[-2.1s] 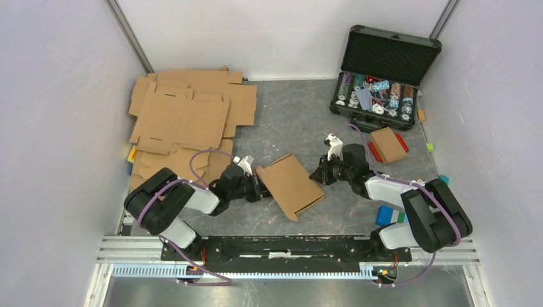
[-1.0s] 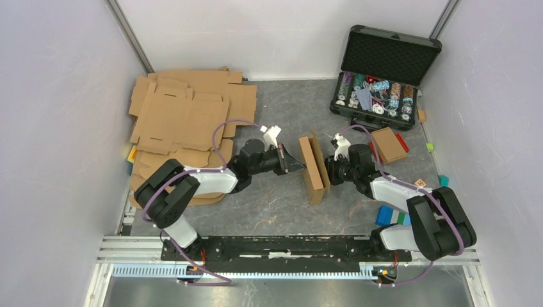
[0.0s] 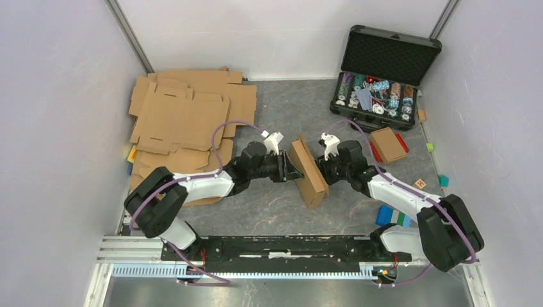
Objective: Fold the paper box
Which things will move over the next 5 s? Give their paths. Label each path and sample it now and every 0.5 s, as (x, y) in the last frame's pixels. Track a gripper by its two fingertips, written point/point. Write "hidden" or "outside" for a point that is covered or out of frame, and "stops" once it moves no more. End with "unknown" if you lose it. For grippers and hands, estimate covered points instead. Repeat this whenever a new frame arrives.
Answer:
robot's left gripper: (300, 176)/(304, 176) (295, 179)/(300, 179) (290, 179)/(298, 180) (292, 179)/(299, 179) stops
robot's right gripper: (309, 179)/(318, 175) (306, 183)/(315, 178) (307, 184)/(315, 179) (306, 179)/(316, 171) (305, 174)/(315, 168) (307, 170)/(315, 166) (304, 170)/(311, 166) (305, 174)/(313, 169) (305, 180)/(316, 171) (294, 188)/(308, 175) (299, 188)/(309, 179)

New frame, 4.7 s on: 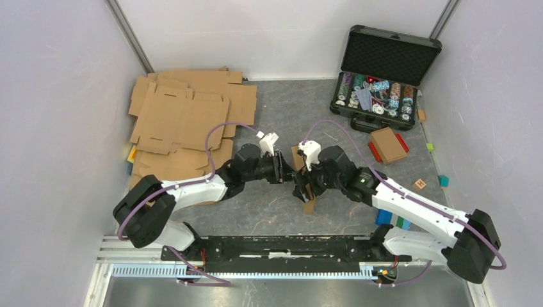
brown cardboard box: (304, 179) (301, 178) (298, 184) (292, 192) (287, 199) (286, 201) (287, 201) stops
robot's left gripper: (297, 176)/(301, 176) (272, 169)/(279, 167) (261, 167)/(269, 170) (266, 170)/(273, 179) (272, 177)/(274, 184) (274, 177)/(277, 190) (277, 180)/(280, 195) (275, 178)/(278, 194) (275, 182)/(276, 189) (276, 186)/(277, 191) (276, 187)/(277, 193)
robot's right gripper: (293, 193)/(308, 180) (303, 186)/(310, 179) (305, 190)/(309, 184) (303, 197)/(306, 191) (299, 202)/(301, 196) (298, 201)/(300, 195) (301, 200)/(302, 194) (305, 198)/(307, 192) (306, 198)/(307, 192) (301, 196)/(307, 178) (302, 168)/(315, 150)

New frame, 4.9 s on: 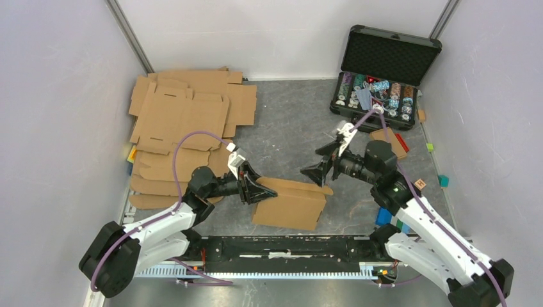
brown cardboard box: (290, 204) (290, 203) (290, 203) (289, 201) (290, 198) (302, 179) (298, 169) (295, 160) (293, 155) stops
robot's left gripper: (276, 187)/(277, 193) (276, 186)/(276, 192) (275, 186)/(276, 191) (274, 185)/(275, 190) (273, 181)/(275, 192) (252, 164)/(267, 171) (247, 132)/(260, 133) (255, 130)/(266, 132) (258, 135)/(264, 136) (256, 136)/(260, 137) (255, 139)/(262, 140)
robot's right gripper: (301, 169)/(315, 151) (290, 158)/(301, 139) (289, 161)/(299, 143) (283, 197)/(282, 174) (283, 193)/(283, 185) (292, 175)/(295, 168) (286, 158)/(290, 152) (286, 151)/(288, 144) stops

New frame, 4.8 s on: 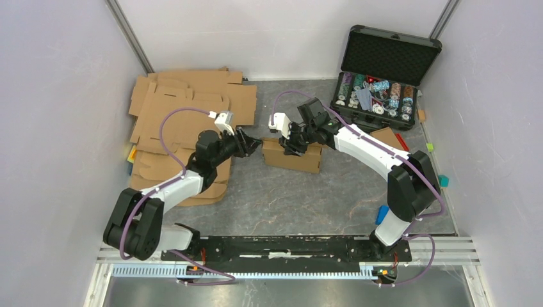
robot's left gripper: (254, 139)/(261, 140) (259, 140)/(261, 141) (262, 142)/(264, 142) (260, 141)/(261, 141) (259, 140)/(260, 140) (256, 139)/(259, 140) (255, 139)/(259, 140) (248, 138)/(260, 140) (256, 135)/(270, 142) stops

